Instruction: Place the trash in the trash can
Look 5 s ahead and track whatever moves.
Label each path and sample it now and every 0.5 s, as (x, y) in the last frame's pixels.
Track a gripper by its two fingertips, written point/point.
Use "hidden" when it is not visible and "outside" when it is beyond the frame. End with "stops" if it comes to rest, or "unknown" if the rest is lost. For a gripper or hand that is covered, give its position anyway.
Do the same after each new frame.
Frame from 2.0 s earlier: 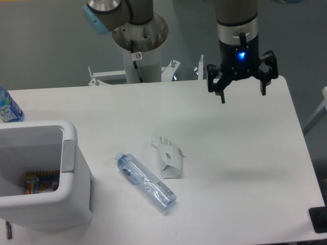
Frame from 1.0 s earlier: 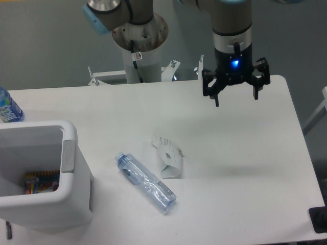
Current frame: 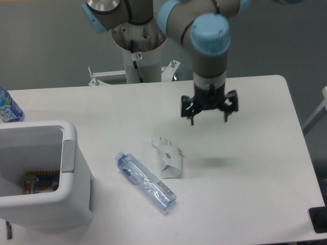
white plastic wrapper: (169, 157) (169, 157) (169, 157) (169, 157) (171, 157) (176, 157) (180, 154) (155, 153) (95, 154) (34, 154) hidden
gripper: (228, 115)/(197, 119) (203, 139)/(174, 140) (193, 156)/(165, 160) (181, 161)/(154, 164) (181, 160)/(160, 164) (176, 156)/(175, 156) (181, 154)/(181, 154) (190, 158)/(190, 158) (157, 156)/(157, 156) (51, 144)/(51, 144) (51, 150)/(1, 145)

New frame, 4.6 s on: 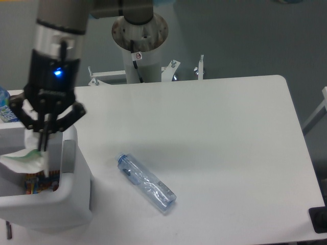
gripper: (44, 145)/(44, 145) (51, 150)/(1, 144) (79, 153)/(31, 151) (144, 160)/(110, 168) (158, 167)/(130, 180) (170, 177)/(145, 190) (174, 178)/(149, 192) (173, 183)/(149, 196) (173, 183)/(149, 197) (170, 184)/(151, 196) (167, 185)/(152, 194)

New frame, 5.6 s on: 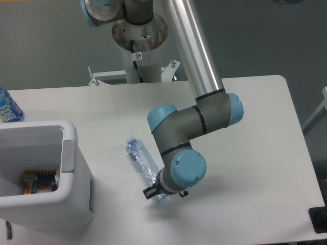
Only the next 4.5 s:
clear plastic bottle: (148, 170) (158, 171) (167, 174) (155, 163) (116, 151) (76, 161) (36, 171) (23, 178) (24, 182) (25, 186)
gripper: (166, 184)/(152, 193) (168, 182)/(154, 190) (192, 185)/(174, 194) (189, 167)/(164, 172) (132, 142)/(99, 141) (46, 156)/(11, 151) (42, 166)/outside (47, 161)/outside (166, 161)/(117, 165) (249, 127)/(204, 132)

